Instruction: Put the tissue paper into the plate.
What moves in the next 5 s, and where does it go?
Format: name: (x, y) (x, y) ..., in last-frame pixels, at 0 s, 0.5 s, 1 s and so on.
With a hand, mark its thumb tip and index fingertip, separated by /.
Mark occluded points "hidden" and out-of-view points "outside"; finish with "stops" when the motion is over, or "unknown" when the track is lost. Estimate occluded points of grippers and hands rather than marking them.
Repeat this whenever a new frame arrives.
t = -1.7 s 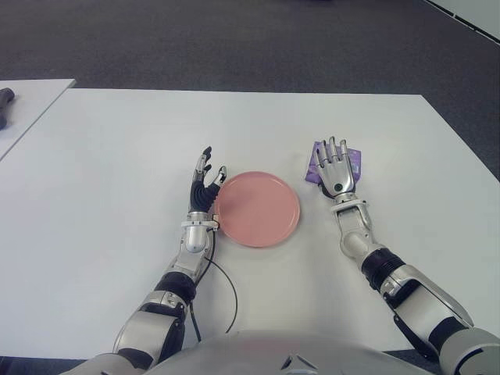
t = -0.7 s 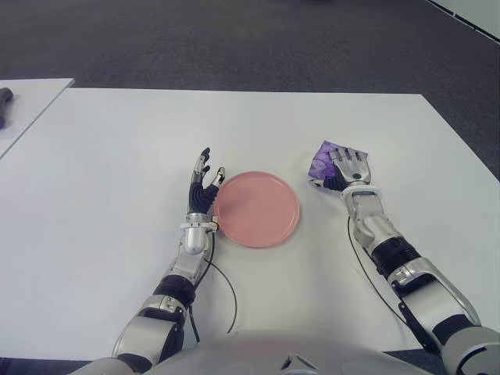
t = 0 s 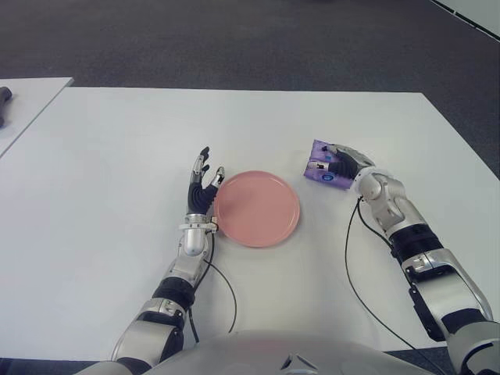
purple tissue pack: (331, 165) (328, 167) (325, 169) (323, 170) (325, 174) (333, 180) (335, 187) (337, 192) stops
right robot hand: (308, 165)/(323, 149) (303, 164)/(317, 152) (300, 165)/(312, 155) (300, 171)/(312, 155) (303, 185)/(315, 159) (312, 200)/(320, 166) (315, 209)/(320, 170) (319, 211)/(322, 167) (322, 190)/(330, 137) (321, 174)/(334, 118) (313, 166)/(331, 117)

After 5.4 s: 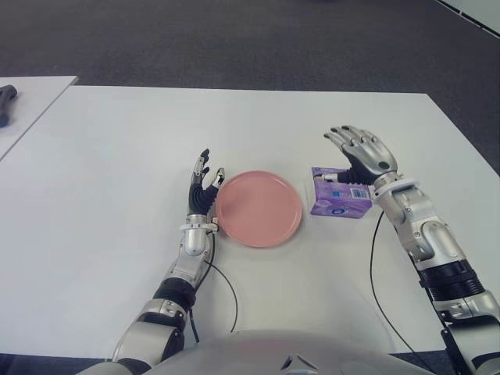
right robot hand: (314, 177)/(324, 135) (313, 193)/(319, 154) (313, 197)/(318, 160) (312, 196)/(316, 159) (313, 199)/(317, 162) (316, 201)/(320, 164) (323, 197)/(327, 157) (325, 194)/(331, 154) (324, 197)/(330, 157) (321, 204)/(325, 164) (319, 209)/(321, 170)

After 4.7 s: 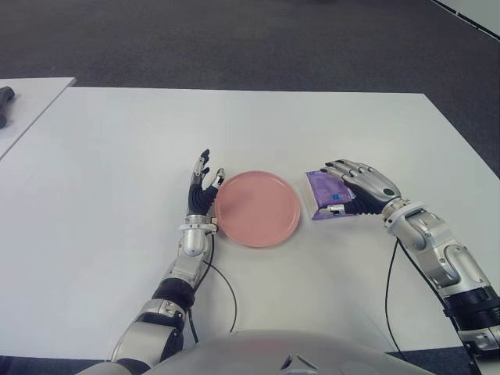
purple tissue pack: (336, 194) (336, 194) (336, 194) (336, 191) (332, 190) (330, 190) (329, 190) (328, 191) (324, 193) stops
right robot hand: (319, 210)/(320, 170) (319, 209)/(321, 170) (319, 209)/(321, 169) (320, 209)/(321, 172) (314, 212)/(313, 171) (313, 214)/(311, 172) (312, 215)/(310, 172) (310, 215)/(310, 172) (302, 214)/(309, 176) (300, 216)/(307, 178) (299, 216)/(306, 179)

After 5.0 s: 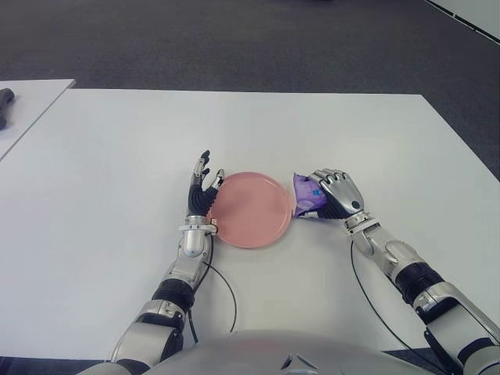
purple tissue pack: (321, 195) (322, 196) (319, 174) (313, 157) (292, 154) (271, 162) (256, 181) (253, 194) (252, 197) (252, 198) (251, 202)
right robot hand: (299, 216)/(306, 179) (300, 216)/(309, 179) (295, 193)/(309, 154) (287, 175)/(305, 133) (269, 174)/(282, 132) (251, 183)/(260, 139) (241, 202)/(243, 160) (240, 215)/(238, 173) (238, 218)/(236, 177) (240, 219)/(234, 178) (246, 224)/(233, 183)

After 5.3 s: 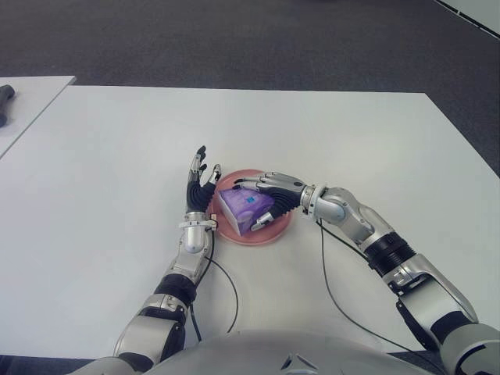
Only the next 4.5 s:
purple tissue pack: (250, 207) (251, 213) (251, 213) (259, 201) (257, 196) stops
right robot hand: (252, 229)/(233, 187) (256, 230)/(235, 192) (258, 229)/(236, 192) (271, 193)/(252, 166) (301, 131)/(281, 109) (353, 130)/(337, 101) (348, 146)/(337, 123) (342, 162)/(337, 145) (310, 173)/(322, 153) (304, 175)/(316, 155)

